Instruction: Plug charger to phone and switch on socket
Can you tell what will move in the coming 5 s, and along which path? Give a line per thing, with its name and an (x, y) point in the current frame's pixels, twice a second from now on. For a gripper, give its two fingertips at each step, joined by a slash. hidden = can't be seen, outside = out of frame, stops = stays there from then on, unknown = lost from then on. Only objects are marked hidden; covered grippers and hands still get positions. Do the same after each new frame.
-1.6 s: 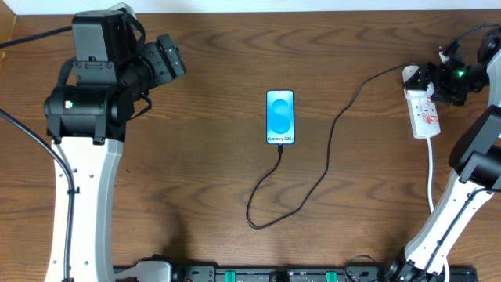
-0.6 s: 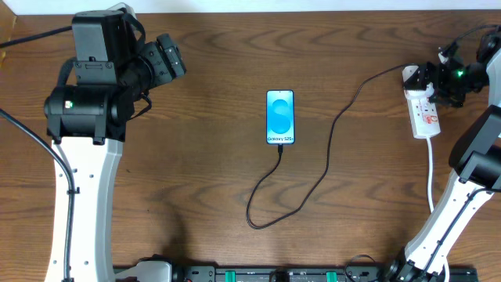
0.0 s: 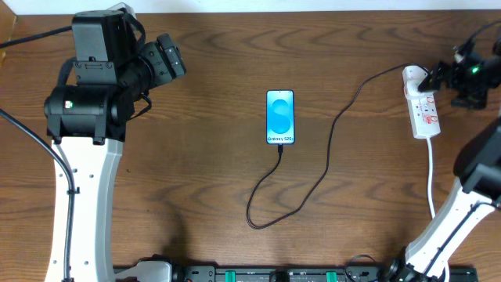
robot's left gripper: (137, 66)/(176, 50) (137, 66)/(176, 50) (137, 66)/(176, 50) (137, 66)/(176, 50) (133, 75)/(172, 59) (130, 86)/(167, 73) (122, 128)/(158, 120) (121, 150)/(154, 141) (132, 166)/(164, 153) stops
robot's right gripper: (424, 87)/(455, 100) (440, 55)/(483, 66) stops

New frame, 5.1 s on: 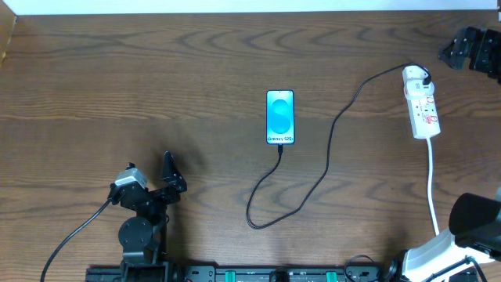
robot's right gripper: (443, 53)/(486, 64) (443, 53)/(486, 64) (445, 51)/(490, 61) (414, 55)/(461, 54) (374, 115)/(417, 107) (365, 154)/(406, 146) (363, 165)/(404, 158) (375, 159)/(420, 153) stops

